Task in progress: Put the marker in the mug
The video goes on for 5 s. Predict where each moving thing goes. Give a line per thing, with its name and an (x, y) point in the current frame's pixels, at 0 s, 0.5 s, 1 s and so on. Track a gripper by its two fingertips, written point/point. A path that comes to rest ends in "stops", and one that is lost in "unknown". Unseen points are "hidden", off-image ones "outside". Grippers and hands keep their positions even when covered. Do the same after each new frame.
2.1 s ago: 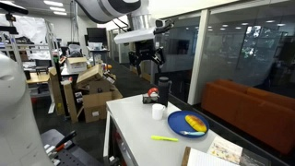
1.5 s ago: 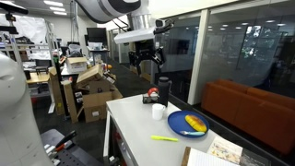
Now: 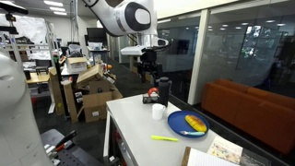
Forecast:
gripper: (157, 86)/(145, 83) (156, 101)/(149, 96) (148, 110)/(147, 104) (146, 117)/(150, 110) (151, 125)/(156, 116) (155, 135)/(159, 125) (156, 137)/(159, 126) (156, 136)/(158, 126) (156, 137)/(158, 126) (157, 140)/(159, 129) (158, 144)/(160, 132)

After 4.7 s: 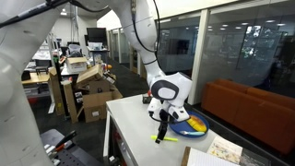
yellow highlighter marker: (164, 138) (164, 138) (164, 137) (165, 135) (165, 125) (165, 114) (165, 105) (164, 102) (163, 99) (162, 97) (162, 97)
gripper: (158, 142)/(160, 131) (159, 144)/(160, 132) (159, 139)/(160, 133) (159, 137)/(159, 135) (165, 130)/(165, 128) (165, 114)/(165, 112) (159, 104)/(160, 103) (157, 97)/(157, 96) stops

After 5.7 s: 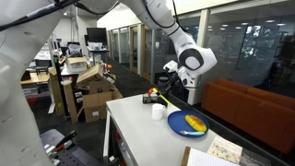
yellow highlighter marker: (162, 97) (162, 97) (162, 97) (162, 97) (162, 97) (162, 97) (162, 97) (161, 96) (158, 94) (155, 92) (154, 93)
gripper: (157, 95)/(158, 94) (157, 95)/(158, 94) (157, 95)/(158, 94) (157, 95)/(158, 94) (157, 95)/(158, 94) (157, 95)/(158, 94) (157, 95)/(158, 94) (158, 96)/(159, 94) (153, 91)/(154, 90) (151, 90)/(152, 89) (150, 90)/(151, 90)

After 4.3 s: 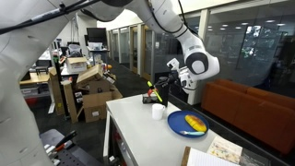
yellow highlighter marker: (155, 91) (154, 93) (153, 93) (153, 95) (152, 97) (152, 99) (152, 102) (152, 102) (155, 108) stops
gripper: (151, 89)/(152, 88) (151, 91)/(151, 90) (150, 91)/(151, 90) (149, 93)/(150, 92) (149, 95)/(150, 94) (149, 96)/(149, 95) (148, 99)/(149, 98) (148, 99)/(148, 98) (148, 101)/(149, 98) (151, 101)/(153, 95) (158, 97)/(160, 92)

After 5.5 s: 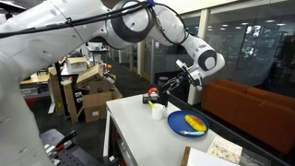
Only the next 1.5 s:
gripper: (163, 96)/(162, 90) (168, 96)/(164, 89) (162, 104)/(158, 96) (150, 110)/(147, 100)

